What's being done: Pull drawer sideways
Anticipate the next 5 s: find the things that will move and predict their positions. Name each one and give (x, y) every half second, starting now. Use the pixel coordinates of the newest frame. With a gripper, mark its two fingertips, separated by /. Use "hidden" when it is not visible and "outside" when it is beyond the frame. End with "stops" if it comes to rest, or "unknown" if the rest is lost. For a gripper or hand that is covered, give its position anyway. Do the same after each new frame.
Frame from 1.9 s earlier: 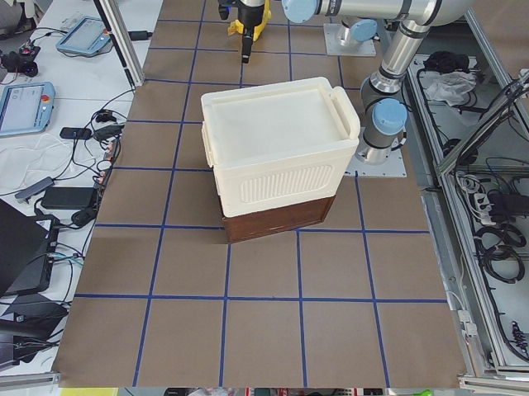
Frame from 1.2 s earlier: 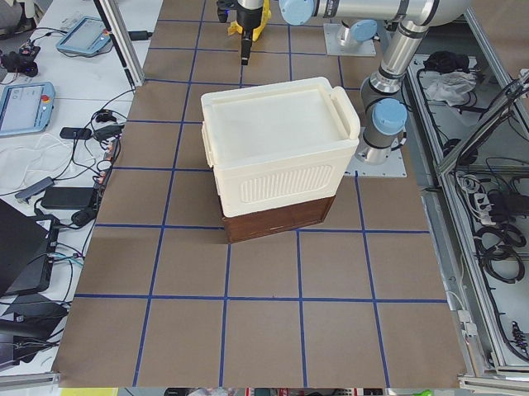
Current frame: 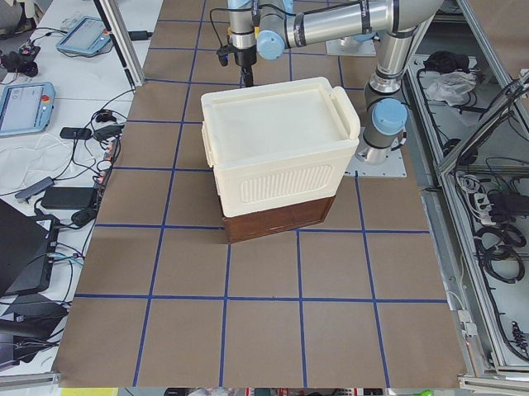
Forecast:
black two-finger gripper: (249, 99)/(252, 96) (250, 112)/(257, 108) (248, 124)/(257, 121) (245, 136)/(256, 134) (243, 139)/(255, 137) stops

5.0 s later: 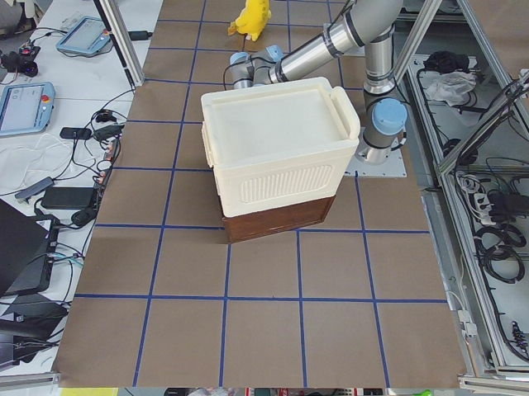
black two-finger gripper: (245, 142)/(256, 140) (246, 142)/(255, 140) (247, 142)/(254, 141) (248, 142)/(253, 141) (248, 140)/(253, 139) (248, 135)/(252, 134) (247, 129)/(251, 128) (246, 124)/(250, 123) (245, 119)/(249, 118) stops

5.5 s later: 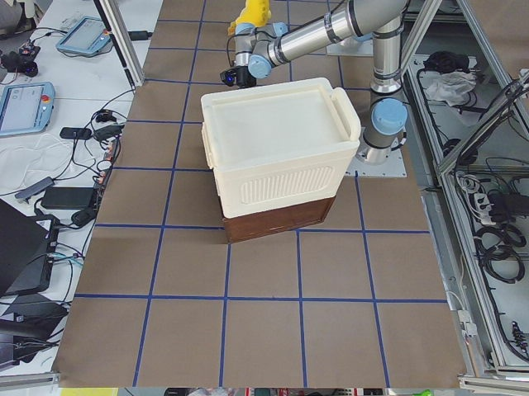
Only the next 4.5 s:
black two-finger gripper: (245, 116)/(249, 115) (243, 116)/(250, 115) (241, 116)/(252, 114) (241, 116)/(252, 115) (239, 108)/(250, 106) (238, 100)/(248, 98) (239, 83)/(246, 80) (244, 60)/(246, 55) stops

